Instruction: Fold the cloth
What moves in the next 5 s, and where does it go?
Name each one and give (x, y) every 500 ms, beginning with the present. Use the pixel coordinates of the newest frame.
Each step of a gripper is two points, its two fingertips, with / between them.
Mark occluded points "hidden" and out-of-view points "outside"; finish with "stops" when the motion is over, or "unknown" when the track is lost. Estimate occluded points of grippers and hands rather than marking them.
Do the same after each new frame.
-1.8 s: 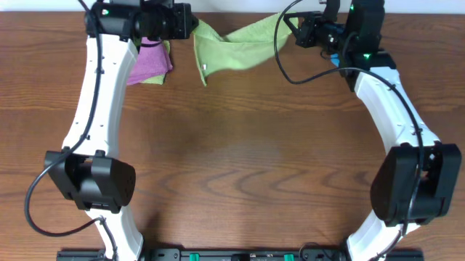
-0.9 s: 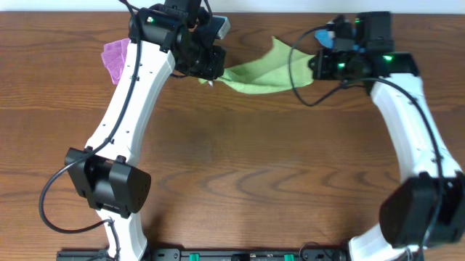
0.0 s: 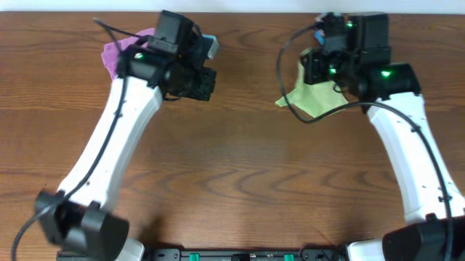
green cloth: (312, 91) (246, 110) (255, 120) (256, 122) (256, 122) (256, 122) (258, 122) (260, 121) (262, 121) stops
robot's left gripper: (209, 86)/(210, 86) (189, 97)/(190, 97) (198, 101)/(199, 101) (202, 127)/(203, 127) (171, 137)/(171, 137) (181, 156)/(181, 156) (182, 156)/(182, 156) (182, 156)/(182, 156) (182, 158)/(186, 158) (184, 159)/(190, 160) (191, 152)/(198, 153)
robot's right gripper: (295, 55)/(295, 55) (276, 89)/(282, 87) (276, 94)/(306, 85) (259, 117)/(281, 108) (235, 122)/(256, 105) (223, 135)/(242, 115) (232, 130)/(250, 112) (247, 112)/(266, 95) (244, 98)/(264, 82) (257, 98)/(277, 83) (255, 93)/(275, 77)

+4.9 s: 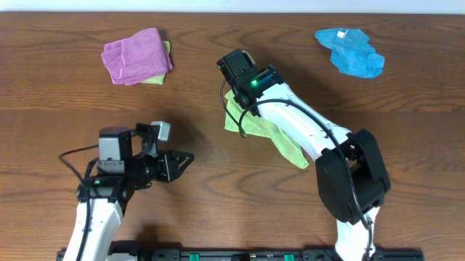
green cloth: (264, 121) (264, 121) (264, 121) (264, 121) (264, 121) (264, 121) (264, 121) (264, 121) (266, 120) (272, 120) (280, 123)
robot's left gripper: (187, 156)/(194, 156) (215, 141)/(223, 142) (228, 128)/(232, 129) (238, 119)/(238, 119) (236, 115)/(237, 115) (241, 116)/(241, 116) (232, 119)/(232, 119) (233, 124)/(234, 124) (235, 125)/(235, 125) (241, 137)/(241, 137) (258, 163)/(258, 163)
robot's right gripper: (255, 93)/(275, 78) (258, 92)/(278, 77) (260, 91)/(279, 76) (260, 91)/(279, 77) (260, 91)/(278, 77) (261, 90)/(279, 77) (260, 90)/(278, 77) (262, 90)/(277, 78) (272, 84)/(272, 84) (293, 78)/(293, 78) (301, 75)/(301, 75)

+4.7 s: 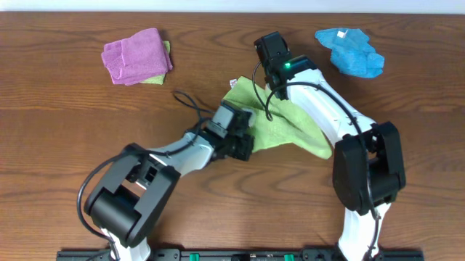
green cloth: (275, 120) (280, 125) (275, 132) (267, 137) (263, 139) stops
robot's left gripper: (252, 150)/(253, 150) (254, 168)/(255, 168) (232, 175)/(233, 175) (212, 171)/(213, 171) (218, 151)/(219, 151) (211, 123)/(212, 123) (231, 101)/(232, 101) (236, 92)/(237, 92) (236, 95)/(236, 95) (233, 98)/(233, 98) (231, 100)/(231, 100)
robot's right gripper: (296, 76)/(296, 76) (304, 74)/(304, 74) (308, 73)/(308, 73) (315, 73)/(315, 73) (307, 82)/(307, 82) (308, 91)/(308, 91) (297, 99)/(297, 99) (293, 94)/(293, 94) (288, 99)/(288, 99) (288, 101)/(288, 101) (289, 105)/(289, 105)

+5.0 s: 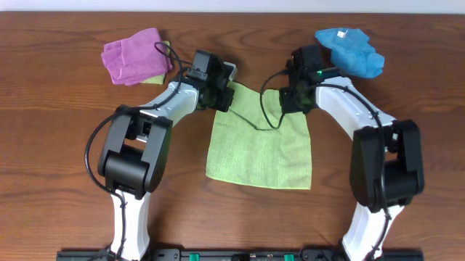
robot's left gripper: (231, 100)/(231, 100) (228, 103)/(229, 103) (224, 105)/(225, 106) (224, 105)/(225, 105) (225, 104)/(225, 104) (224, 88)/(224, 88) (208, 93)/(209, 93) (184, 159)/(185, 159) (195, 175)/(196, 176) (210, 176)/(210, 176) (204, 176)/(205, 176)
robot's right gripper: (289, 105)/(289, 105) (289, 109)/(289, 109) (295, 108)/(295, 108) (298, 110)/(298, 110) (302, 109)/(302, 109) (305, 97)/(305, 97) (327, 88)/(327, 88) (329, 158)/(329, 158) (320, 180)/(320, 180) (320, 188)/(320, 188) (318, 188)/(318, 188)

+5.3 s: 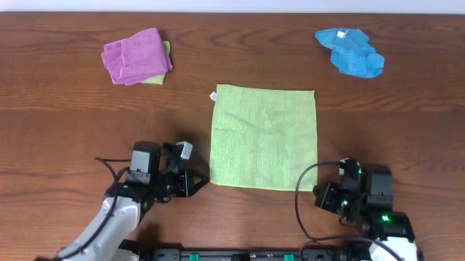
robot's left gripper: (208, 179)/(209, 179) (209, 177)/(210, 177) (202, 176)/(217, 174) (205, 174)/(220, 173) (201, 174)/(217, 166) (200, 175)/(216, 165) (206, 172)/(220, 163) (217, 176)/(231, 167) (216, 174)/(230, 165) (216, 171)/(230, 163) (216, 168)/(228, 160)
robot's right gripper: (314, 189)/(314, 189) (323, 189)/(323, 189) (311, 179)/(328, 190) (305, 177)/(324, 190) (305, 177)/(324, 190) (310, 174)/(327, 185) (307, 171)/(323, 182) (306, 171)/(321, 182) (302, 172)/(314, 183) stops

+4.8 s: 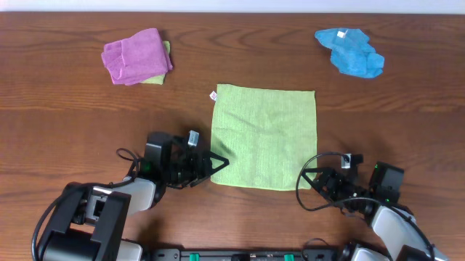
green cloth: (264, 138) (264, 138) (264, 138) (265, 138) (266, 138) (266, 133) (265, 120) (263, 109) (263, 107) (263, 105) (263, 102)
robot's left gripper: (216, 170)/(228, 162) (216, 168)/(229, 161) (220, 170)/(229, 165) (221, 169)/(227, 165) (224, 167)/(224, 166) (227, 151)/(227, 150) (226, 131)/(226, 130) (214, 113)/(214, 113) (216, 91)/(217, 90) (218, 89)/(219, 88) (217, 79)/(217, 79)
robot's right gripper: (303, 172)/(312, 182) (302, 172)/(311, 181) (302, 176)/(308, 183) (304, 175)/(310, 180) (309, 176)/(309, 176) (308, 165)/(308, 165) (308, 129)/(308, 129) (306, 113)/(306, 113) (310, 105)/(310, 105) (311, 99)/(311, 99) (309, 91)/(309, 91)

